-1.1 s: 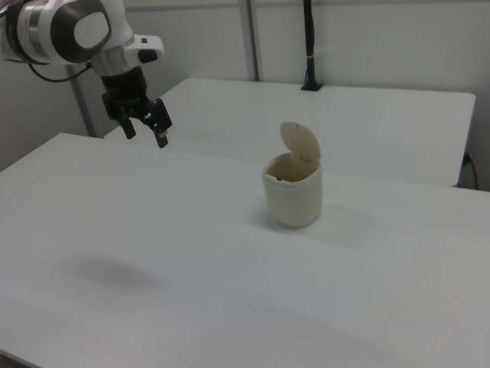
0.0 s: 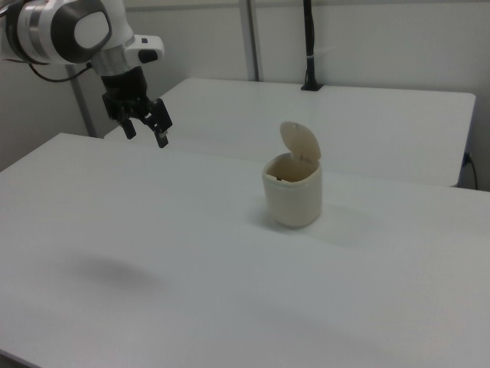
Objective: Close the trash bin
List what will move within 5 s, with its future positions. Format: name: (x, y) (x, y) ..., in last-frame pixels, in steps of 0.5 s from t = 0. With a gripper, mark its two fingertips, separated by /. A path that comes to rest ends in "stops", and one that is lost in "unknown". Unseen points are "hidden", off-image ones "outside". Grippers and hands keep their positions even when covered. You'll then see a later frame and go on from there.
gripper: (164, 145)/(135, 138) (168, 146)/(139, 139) (209, 126)/(192, 118) (235, 105)/(234, 104) (274, 94)/(274, 94) (297, 101)/(297, 101) (301, 108)/(301, 108) (302, 117)/(301, 117) (302, 117)/(302, 117) stops

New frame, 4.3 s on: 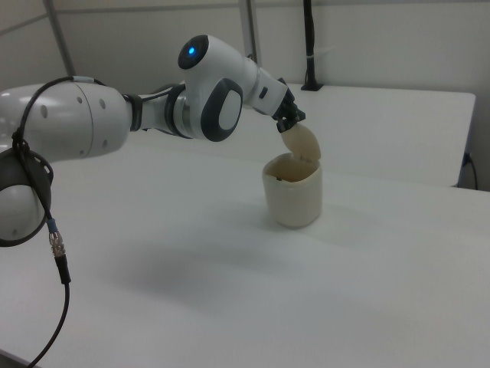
cream trash bin lid: (300, 142) (299, 144) (298, 146) (297, 148) (295, 156) (294, 164) (292, 167) stops
gripper: (303, 118)/(303, 117) (303, 121)/(303, 120) (304, 124)/(304, 123) (301, 133)/(301, 133) (293, 144)/(293, 144) (288, 159)/(288, 159) (285, 167)/(285, 167) (283, 169)/(283, 169) (277, 159)/(276, 159) (226, 139)/(224, 136) (174, 139)/(164, 124)

